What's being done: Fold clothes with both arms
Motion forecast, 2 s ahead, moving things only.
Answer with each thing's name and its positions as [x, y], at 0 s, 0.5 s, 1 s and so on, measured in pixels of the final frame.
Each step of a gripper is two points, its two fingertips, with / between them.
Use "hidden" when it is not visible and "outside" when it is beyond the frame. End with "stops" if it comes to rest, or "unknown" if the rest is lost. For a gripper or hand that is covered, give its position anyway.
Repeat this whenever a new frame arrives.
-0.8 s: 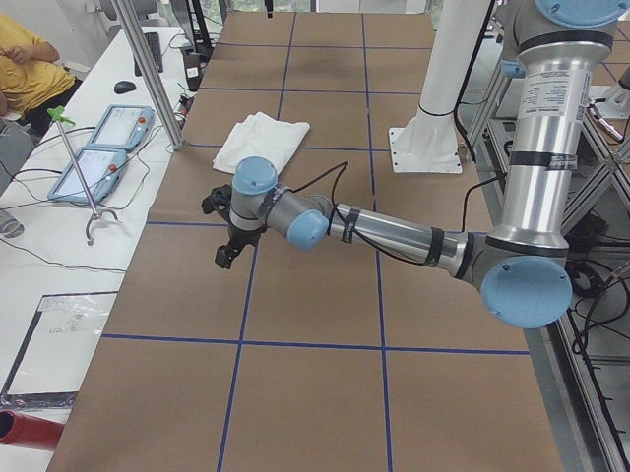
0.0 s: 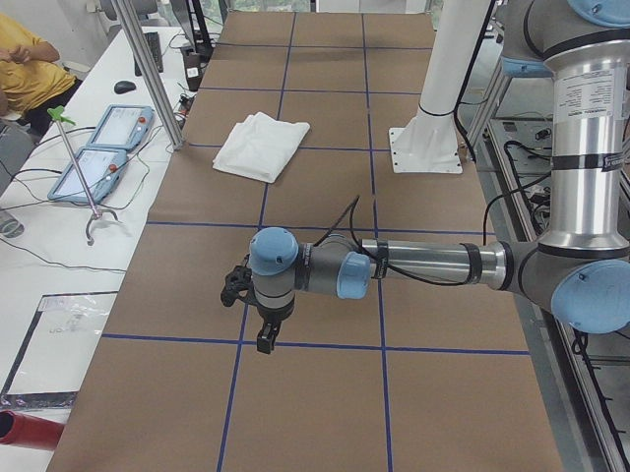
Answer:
robot's left gripper: [269, 346]/[283, 313] [274, 340]/[286, 307] [272, 333]/[285, 300] [272, 333]/[285, 300] [276, 337]/[288, 304]

